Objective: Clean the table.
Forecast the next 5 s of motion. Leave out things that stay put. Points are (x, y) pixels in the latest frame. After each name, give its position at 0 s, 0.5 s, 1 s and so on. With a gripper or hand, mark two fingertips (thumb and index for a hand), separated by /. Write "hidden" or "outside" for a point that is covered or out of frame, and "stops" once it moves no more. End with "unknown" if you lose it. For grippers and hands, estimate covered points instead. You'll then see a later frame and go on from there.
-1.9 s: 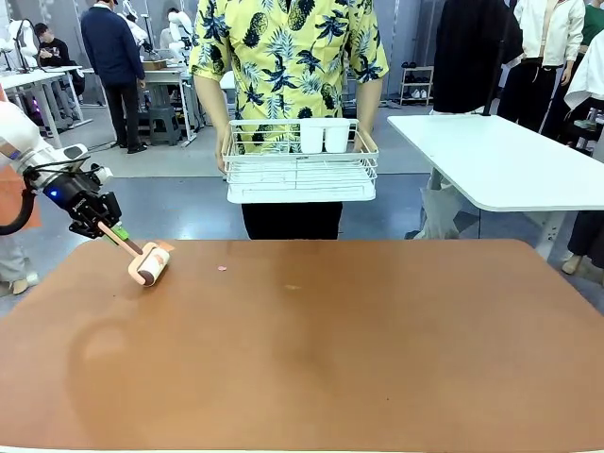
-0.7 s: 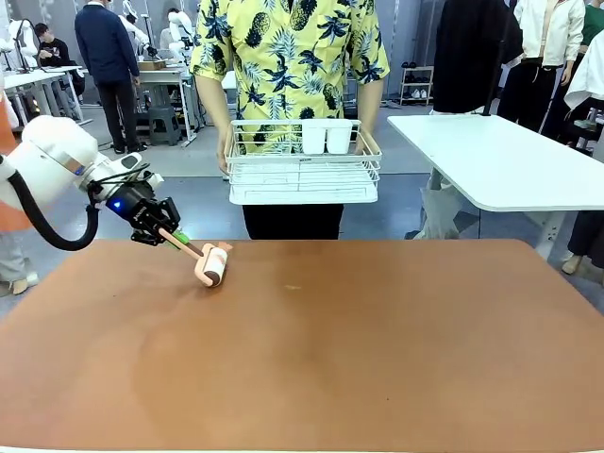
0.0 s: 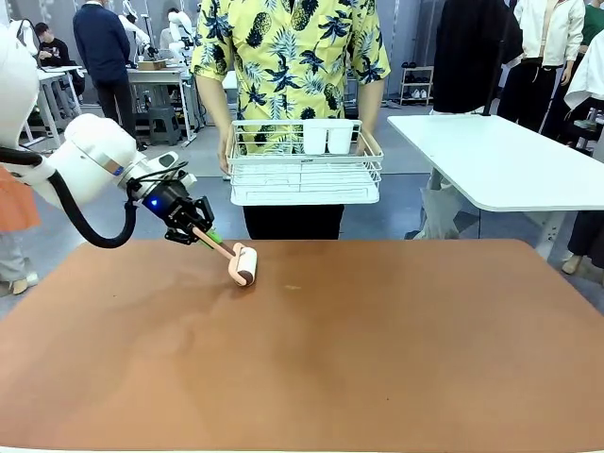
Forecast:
pink lint roller: (232, 258) (239, 247) (232, 226) (204, 201) (131, 180) (114, 183) (97, 185) (84, 187) stops
white wire dish rack: (305, 164) (305, 164) (305, 162) (301, 161) (299, 161) (301, 162) (302, 162) (302, 165) (298, 179) (292, 211) (290, 258)
small pink paper scrap: hidden hidden (250, 225) (222, 202) (152, 184) (136, 187) (120, 189) (107, 192) stops
human hand on the left: (229, 156)/(231, 175) (230, 155)/(232, 174) (229, 153)/(231, 174) (226, 152)/(227, 172) (225, 151)/(226, 171) (226, 151)/(228, 171) (227, 152)/(229, 172) (227, 153)/(228, 174) (223, 160)/(224, 181) (206, 186)/(207, 206) (192, 224)/(186, 243)
human hand on the right: (367, 144)/(361, 160) (368, 144)/(362, 159) (367, 143)/(361, 158) (363, 142)/(358, 157) (361, 141)/(356, 156) (363, 141)/(357, 157) (364, 142)/(358, 158) (366, 145)/(361, 162) (372, 160)/(369, 178) (378, 187)/(378, 206) (390, 223)/(394, 243)
robot's left gripper: (219, 244)/(214, 248) (236, 240)/(230, 244) (221, 207)/(214, 210) (195, 181)/(187, 184) (122, 161)/(113, 162) (74, 164)/(65, 164) stops

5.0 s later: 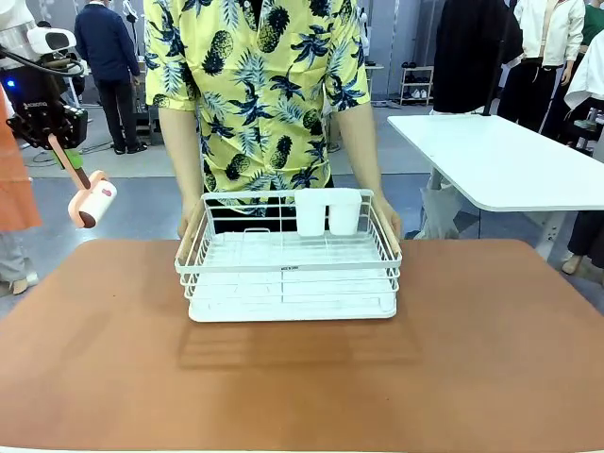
pink lint roller: (84, 187) (84, 187) (84, 187) (84, 187) (84, 187) (91, 189) (105, 191) (119, 196) (129, 223) (125, 241) (127, 252)
human hand on the left: (192, 224)/(186, 243) (199, 216)/(187, 231) (231, 213)/(227, 225) (240, 217)/(234, 227) (232, 219)/(226, 233) (236, 222)/(230, 236) stops
human hand on the right: (390, 223)/(394, 243) (379, 212)/(388, 228) (380, 214)/(385, 226) (367, 217)/(368, 231) (356, 216)/(358, 231) (351, 213)/(353, 229) stops
robot's left gripper: (77, 167)/(68, 167) (77, 167)/(68, 167) (77, 167)/(68, 167) (77, 167)/(68, 167) (77, 167)/(68, 167) (84, 169)/(74, 171) (98, 172)/(90, 177) (110, 183)/(105, 189) (119, 210)/(115, 217) (113, 230)/(110, 237) (118, 238)/(115, 245)

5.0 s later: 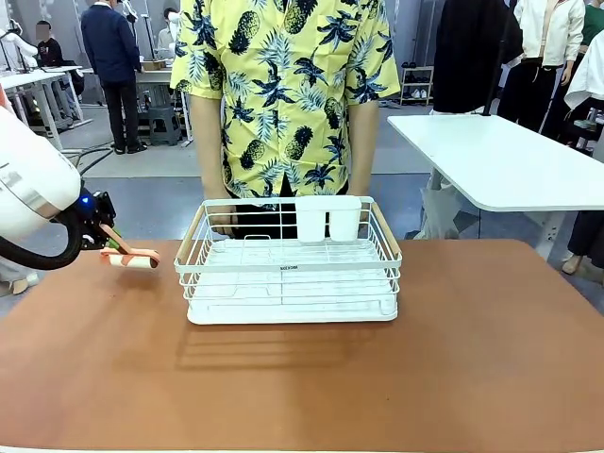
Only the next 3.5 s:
pink lint roller: (127, 252) (128, 259) (126, 261) (123, 268) (126, 276) stops
robot's left gripper: (118, 238)/(115, 245) (118, 244)/(114, 253) (117, 243)/(105, 268) (109, 248)/(92, 281) (108, 235)/(89, 269) stops

